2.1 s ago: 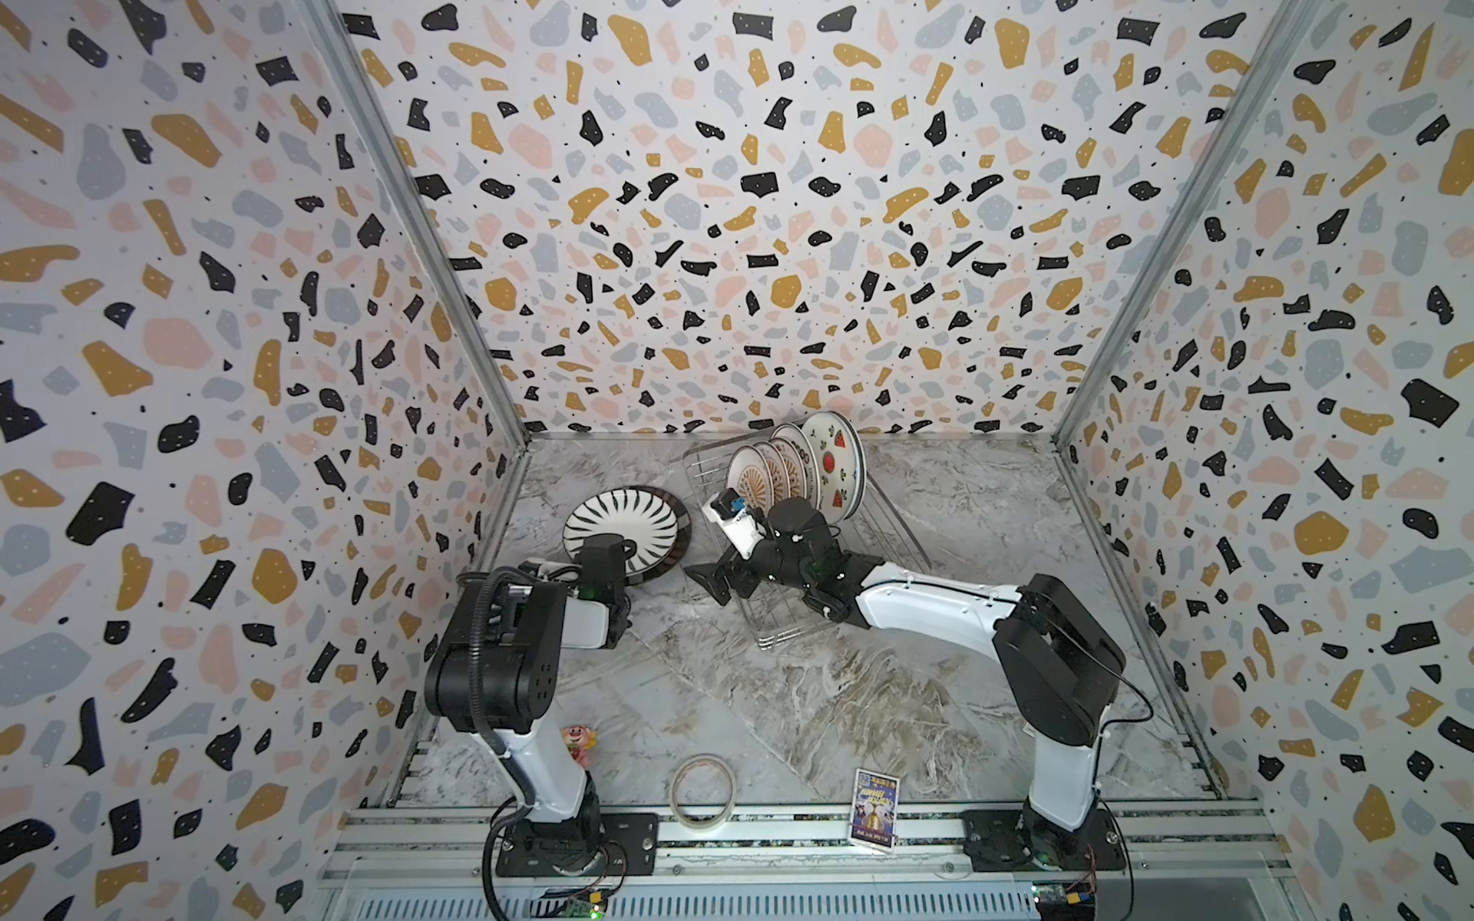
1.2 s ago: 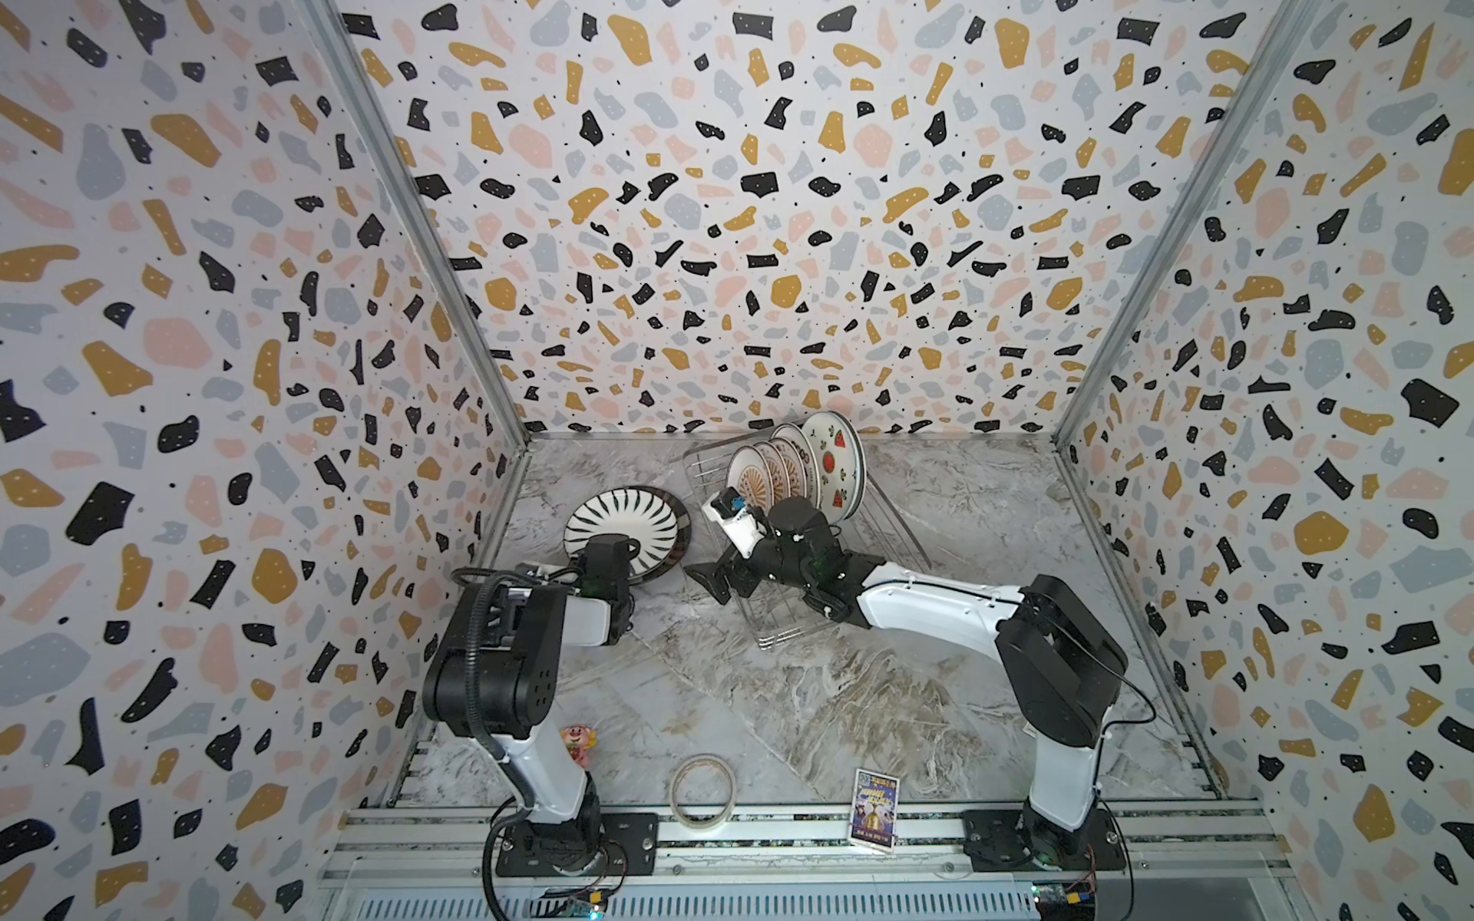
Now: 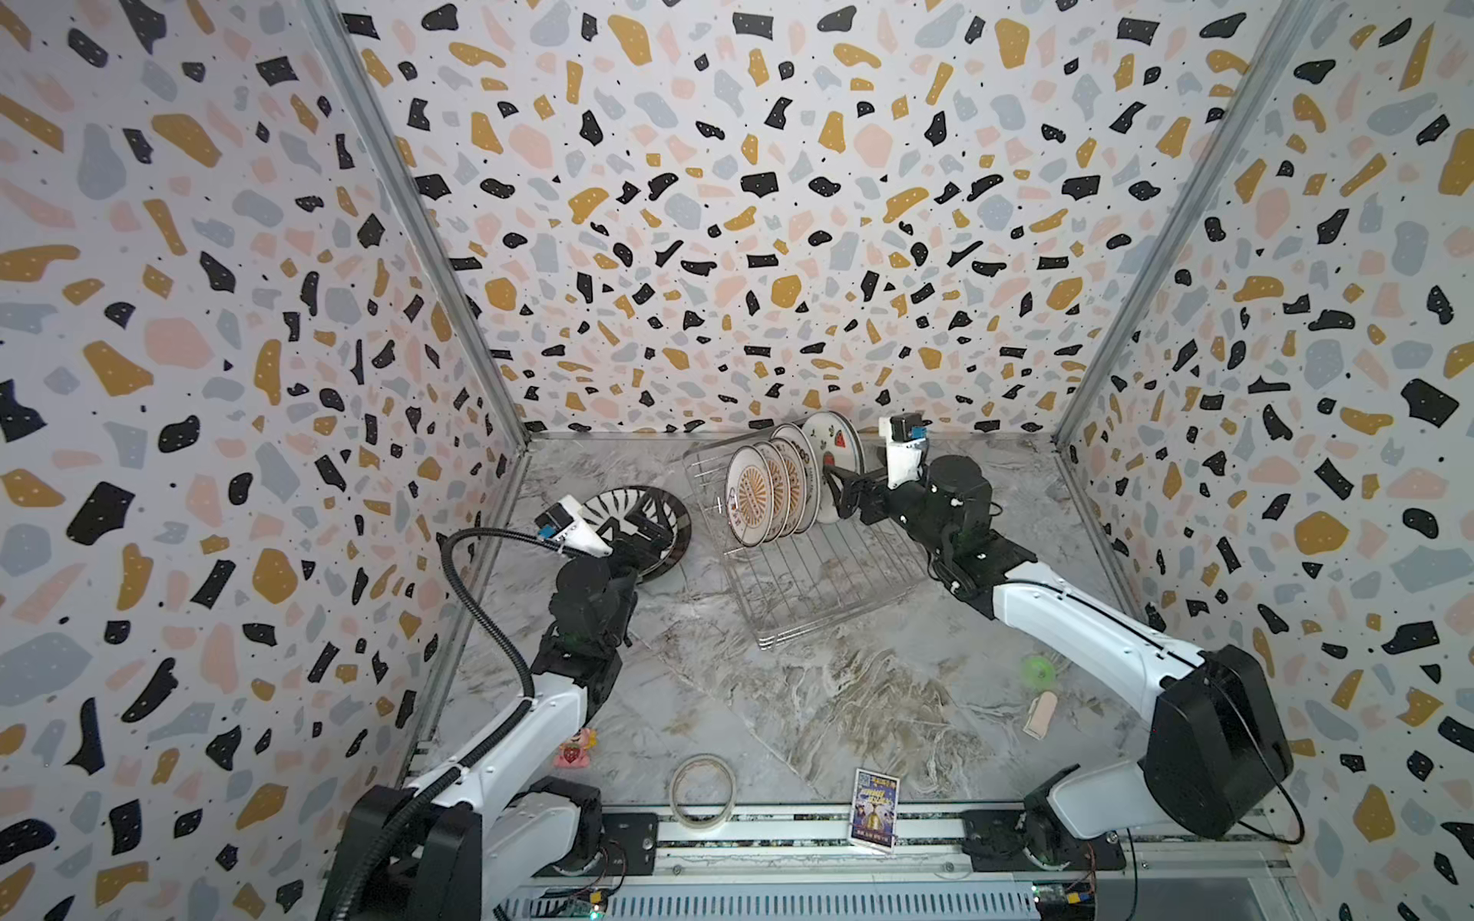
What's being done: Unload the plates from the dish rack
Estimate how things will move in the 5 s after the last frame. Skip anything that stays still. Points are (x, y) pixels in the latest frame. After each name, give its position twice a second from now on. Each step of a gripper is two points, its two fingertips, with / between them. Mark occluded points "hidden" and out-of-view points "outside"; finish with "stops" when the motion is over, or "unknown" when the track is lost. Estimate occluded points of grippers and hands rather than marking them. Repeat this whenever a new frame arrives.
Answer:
robot's left gripper: (615, 518)/(654, 492) (717, 516)/(760, 524) (743, 519)/(785, 529) (755, 515)/(797, 524) (756, 515)/(798, 525) (754, 514)/(797, 523) (748, 510)/(791, 518) (747, 512)/(791, 519) (742, 521)/(786, 527) stops
robot's right gripper: (823, 469)/(874, 452) (844, 448)/(877, 440) (843, 443)/(861, 439) (841, 448)/(860, 445) (836, 455)/(853, 452) (827, 455)/(845, 451) (826, 467)/(840, 465) (829, 467)/(839, 466) (838, 473)/(846, 472) (858, 477)/(867, 476) (876, 483)/(886, 481)

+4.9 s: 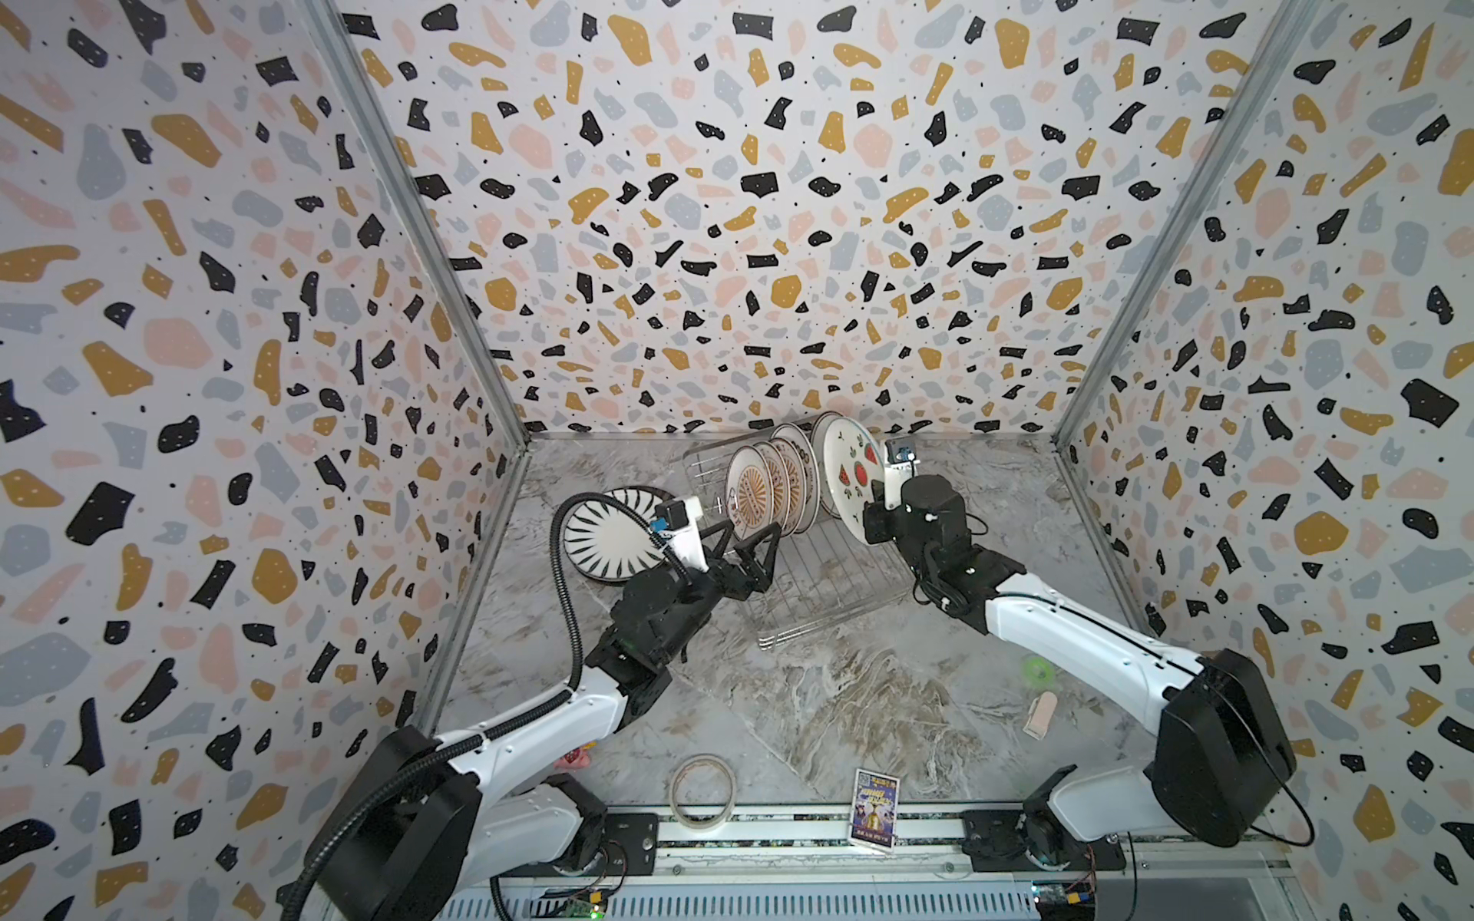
white plate with watermelon pattern: (854, 479) (873, 484) (866, 493) (847, 510) (825, 533) (815, 543) (813, 543) (802, 541) (730, 510) (639, 510) (599, 523)
robot's left gripper: (734, 522)/(779, 527) (721, 517)/(769, 522) (722, 518)/(768, 530) (728, 525)/(767, 548) (758, 537)/(780, 563) (773, 553)/(780, 562) (772, 554)/(776, 557) (766, 551)/(770, 553) (700, 533)/(703, 533) (612, 543)/(615, 540) (581, 565)/(583, 561)
robot's right gripper: (874, 482)/(883, 481) (893, 488)/(903, 486) (889, 497)/(898, 494) (867, 509)/(872, 505) (852, 530)/(854, 524) (847, 537)/(848, 530) (840, 535)/(840, 528) (829, 534)/(838, 508) (811, 524)/(846, 491) (751, 540)/(790, 500) (696, 562)/(731, 514)

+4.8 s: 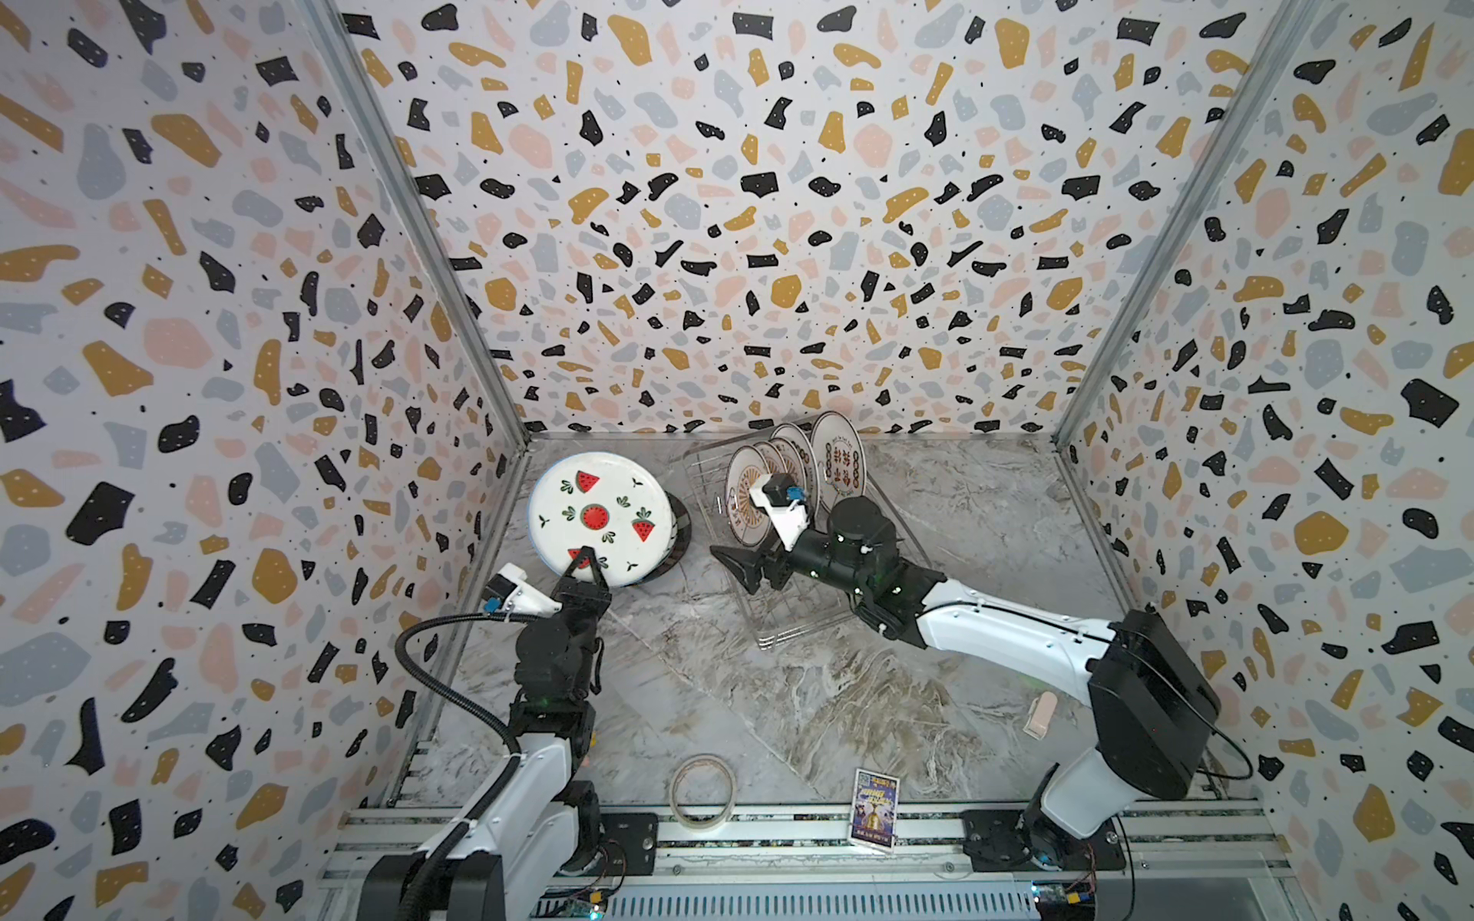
robot's left gripper: (587, 553)/(589, 549) (578, 574)/(580, 569) (583, 568)/(585, 563) (588, 560)/(591, 554) (599, 552)/(601, 547) (594, 557)/(601, 542) (586, 561)/(597, 543) (588, 564)/(602, 542) (575, 569)/(590, 543) (552, 567)/(574, 529) (571, 559)/(584, 539)
robot's right gripper: (713, 549)/(750, 502) (690, 568)/(723, 519) stops

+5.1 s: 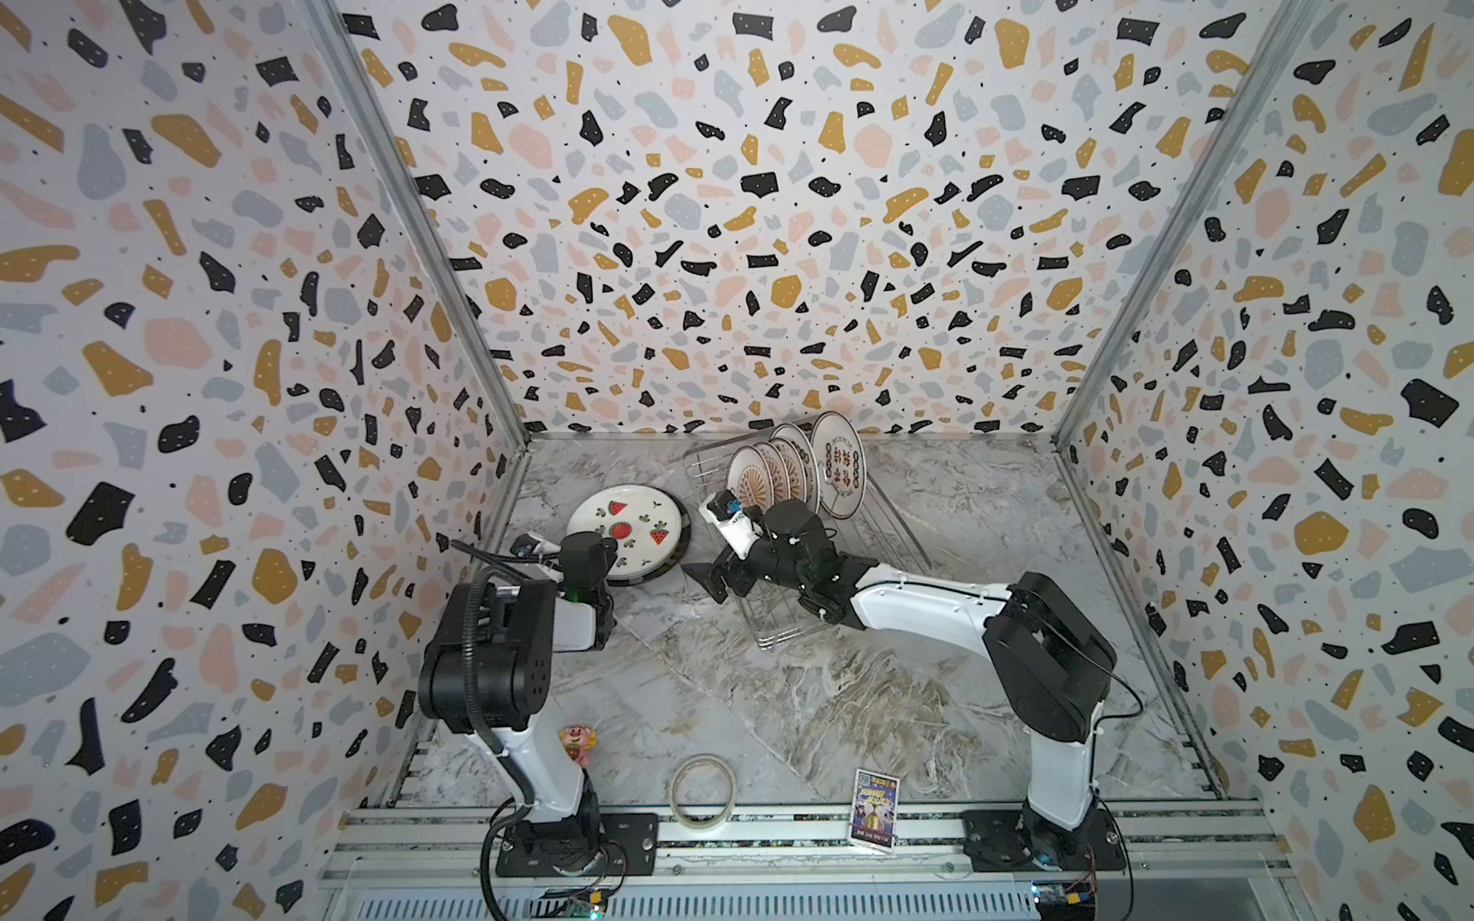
robot's left gripper: (571, 558)/(585, 537) (570, 559)/(588, 530) (552, 560)/(580, 515) (602, 526)/(634, 499) (686, 519)/(727, 524) (711, 525)/(751, 532) (715, 527)/(755, 533) (707, 524)/(748, 530) (698, 525)/(741, 528) stops
robot's right gripper: (682, 569)/(718, 524) (685, 568)/(721, 523) (727, 531)/(771, 489) (813, 476)/(865, 460) (811, 461)/(859, 448) (810, 458)/(844, 449) (808, 457)/(830, 451) stops

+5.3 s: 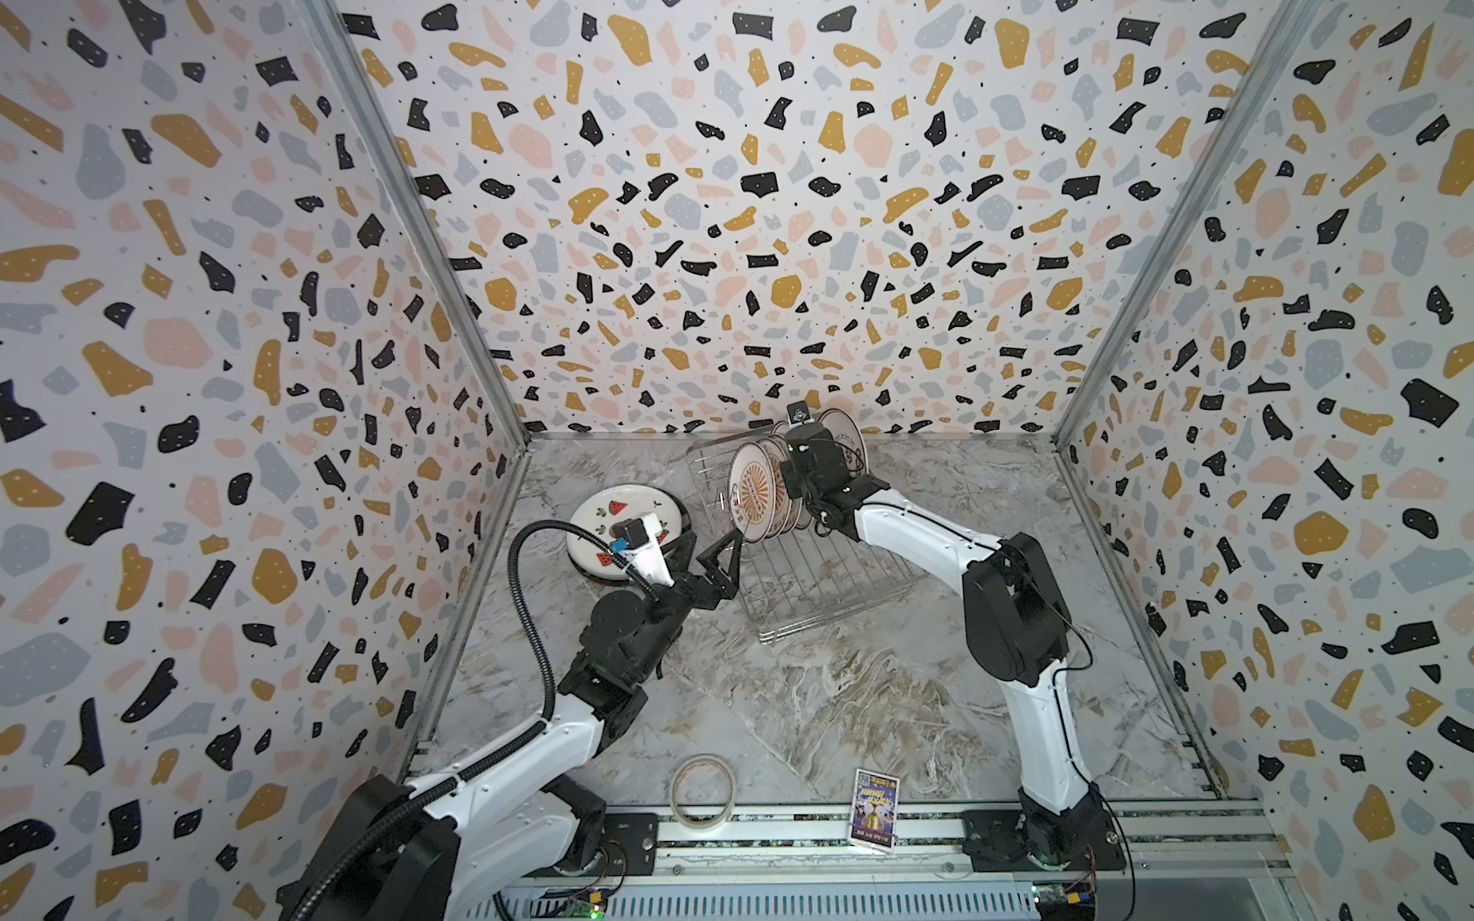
white plate with red characters: (795, 467) (799, 459) (808, 451) (833, 454) (859, 474) (830, 511) (813, 529) (805, 536) (796, 537) (767, 536) (721, 528)
robot's left gripper: (695, 533)/(739, 533) (693, 534)/(737, 533) (694, 536)/(737, 534) (693, 536)/(736, 534) (695, 535)/(739, 543) (712, 549)/(751, 568) (743, 550)/(763, 562) (756, 551)/(758, 551) (750, 552)/(752, 552) (730, 555)/(732, 555) (685, 551)/(687, 550)
robot's right gripper: (806, 454)/(812, 453) (806, 449)/(811, 448) (819, 431)/(825, 429) (844, 437)/(850, 436) (892, 458)/(898, 457) (861, 490)/(865, 488) (843, 501)/(845, 499) (836, 508)/(838, 506) (828, 509)/(834, 503) (827, 506)/(854, 494) (836, 494)/(880, 477)

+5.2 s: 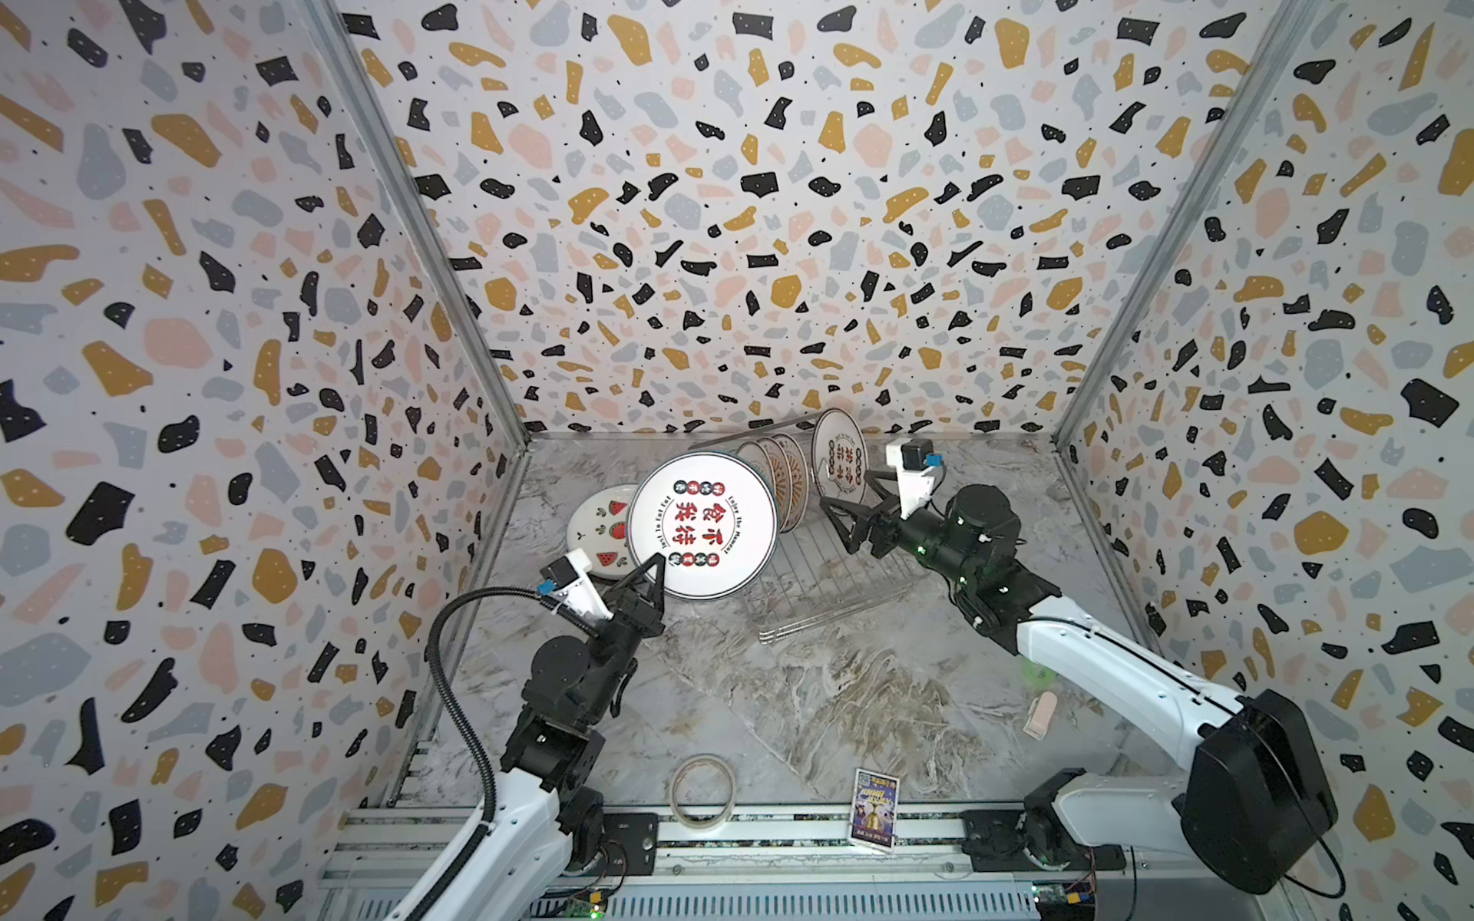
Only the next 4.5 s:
white plate with red characters: (703, 525) (676, 558) (658, 589) (656, 615) (661, 622) stops
robot's left gripper: (660, 557)/(662, 556) (641, 596)/(642, 594) (627, 633)/(628, 631) (625, 652)/(626, 650) (629, 664)/(630, 662) (631, 672)/(636, 659) (624, 680)/(637, 642) (602, 672)/(624, 620) (625, 586)/(651, 554) (700, 519)/(739, 523)
robot's right gripper: (821, 502)/(862, 477) (759, 546)/(792, 504) (712, 582)/(742, 535) (676, 603)/(703, 553) (667, 619)/(693, 566) (666, 622)/(693, 569) (668, 617)/(697, 565) (696, 594)/(730, 542) (802, 484)/(852, 463) (839, 443)/(890, 437)

